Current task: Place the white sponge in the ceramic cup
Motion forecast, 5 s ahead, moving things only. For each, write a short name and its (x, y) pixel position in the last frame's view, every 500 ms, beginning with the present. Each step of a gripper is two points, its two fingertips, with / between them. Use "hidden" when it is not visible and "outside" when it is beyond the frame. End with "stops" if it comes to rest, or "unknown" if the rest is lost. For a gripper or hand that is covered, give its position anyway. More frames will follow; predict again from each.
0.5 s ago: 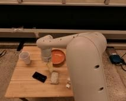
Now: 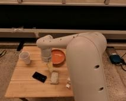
white sponge: (55, 78) (55, 78) (55, 78) (55, 78) (55, 78) (55, 78) (55, 78) (55, 78) (55, 78) (54, 78) (53, 75)
robot's right gripper: (51, 72)/(42, 64) (51, 72)/(42, 64) (51, 72)/(42, 64) (51, 72)/(42, 64) (51, 72)/(42, 64) (54, 76)/(44, 68) (57, 77)/(46, 70) (60, 79)/(49, 72) (60, 81)/(50, 73) (56, 77)/(51, 74) (53, 73)/(52, 72)

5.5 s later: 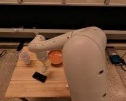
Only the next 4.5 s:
white sponge: (45, 67) (40, 61) (33, 55) hidden hidden hidden hidden (24, 55) stops
robot's right gripper: (46, 65)/(45, 65) (39, 59)/(38, 59) (34, 52)/(33, 52) (28, 49)/(28, 49) (26, 50)/(26, 49) (26, 50)/(22, 48) (29, 53)/(18, 48) (31, 55)/(19, 50) (31, 55)/(19, 50) (32, 55)/(21, 48)

